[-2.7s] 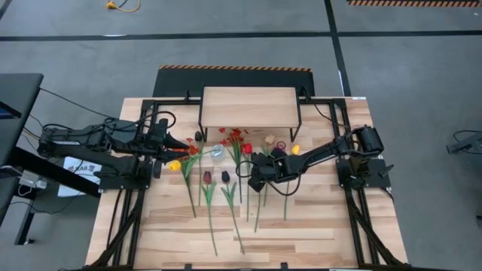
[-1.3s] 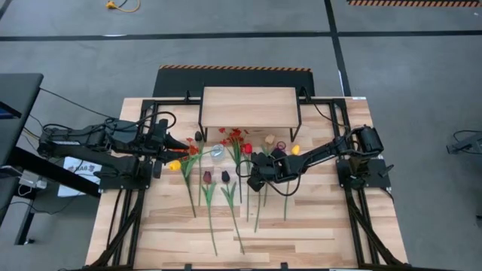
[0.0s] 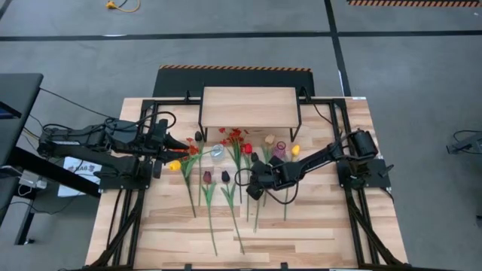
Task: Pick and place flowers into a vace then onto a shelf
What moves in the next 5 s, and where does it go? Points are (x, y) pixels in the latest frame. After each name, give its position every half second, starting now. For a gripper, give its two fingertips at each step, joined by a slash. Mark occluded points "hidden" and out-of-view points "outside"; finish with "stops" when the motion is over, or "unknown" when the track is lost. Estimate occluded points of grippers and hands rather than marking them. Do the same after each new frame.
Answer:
black tulip: (258, 190) (261, 189) (264, 188) (264, 188) (260, 184) (248, 176) (236, 162) (242, 136) (238, 123) (224, 123) (222, 121)
robot's left gripper: (189, 148)/(189, 154) (189, 148)/(189, 153) (189, 148)/(189, 153) (189, 148)/(189, 154) (189, 148)/(189, 153) (189, 148)/(189, 153) (189, 148)/(189, 154) (189, 146)/(189, 152) (189, 138)/(189, 143) stops
robot's right gripper: (254, 178)/(258, 173) (256, 178)/(258, 175) (258, 176)/(258, 176) (256, 175)/(256, 175) (253, 171)/(253, 170) (239, 164)/(239, 164) (229, 158)/(229, 158) (250, 126)/(250, 126) (232, 124)/(232, 124) (221, 119)/(221, 119) (220, 112)/(220, 112)

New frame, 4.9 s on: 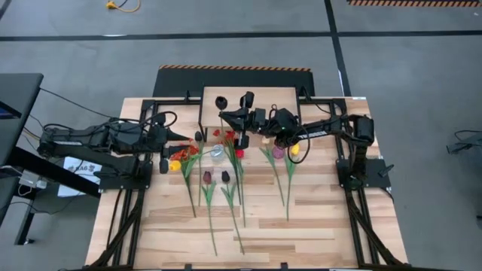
black tulip: (222, 121) (219, 118) (209, 100) (206, 120) (239, 111) (244, 129) (228, 128) (218, 123) (214, 120) (214, 115) (211, 114)
robot's right gripper: (220, 113)/(220, 113) (215, 109)/(215, 109) (207, 97)/(207, 96) (206, 111)/(206, 111) (239, 107)/(239, 107) (246, 125)/(246, 125) (224, 120)/(224, 120) (214, 116)/(214, 116) (210, 111)/(210, 111) (212, 105)/(212, 105) (207, 103)/(207, 103)

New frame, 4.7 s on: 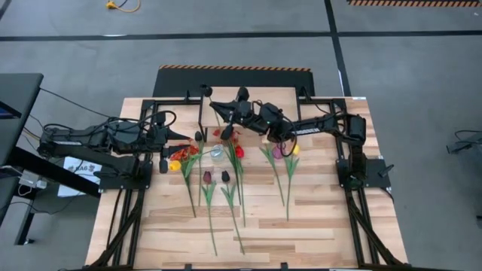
black tulip: (215, 112) (208, 115) (204, 116) (204, 116) (204, 117) (203, 118) (203, 117) (203, 117) (203, 113) (203, 111) (201, 116)
robot's right gripper: (211, 103)/(211, 103) (205, 107)/(205, 107) (201, 108)/(201, 108) (201, 109)/(201, 109) (201, 110)/(201, 110) (201, 111)/(201, 111) (201, 110)/(201, 110) (201, 110)/(201, 109) (201, 109)/(201, 109) (199, 104)/(199, 103) (197, 108)/(197, 108)

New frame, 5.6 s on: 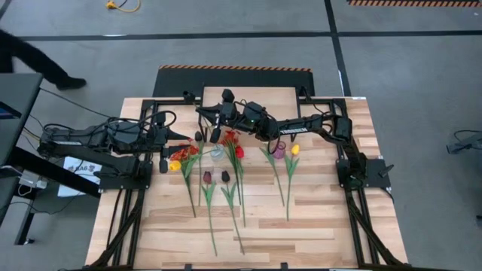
black tulip: (201, 117) (201, 120) (200, 123) (195, 127) (189, 133) (189, 134) (188, 134) stops
robot's right gripper: (197, 109)/(197, 109) (196, 113)/(196, 113) (195, 117)/(196, 115) (195, 118)/(196, 116) (195, 119)/(195, 116) (196, 118)/(197, 115) (212, 122)/(212, 119) (243, 132)/(243, 130) (260, 134)/(261, 131) (268, 142)/(268, 139) (273, 154)/(273, 152)

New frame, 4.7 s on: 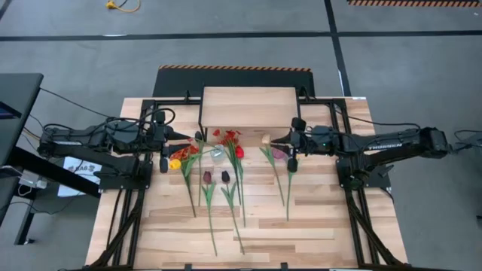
robot's left gripper: (190, 138)/(191, 143) (190, 137)/(191, 143) (192, 145)/(192, 151) (195, 156)/(194, 162) (185, 160)/(183, 167) (187, 147)/(187, 153) stops
robot's right gripper: (271, 145)/(271, 142) (275, 155)/(275, 153) (283, 154)/(283, 152) (282, 153)/(282, 150) (272, 162)/(272, 160) (254, 161)/(254, 158) (223, 146)/(224, 143) (207, 150)/(207, 146) (202, 154)/(200, 144) (199, 151)/(197, 142) (197, 146)/(196, 136)

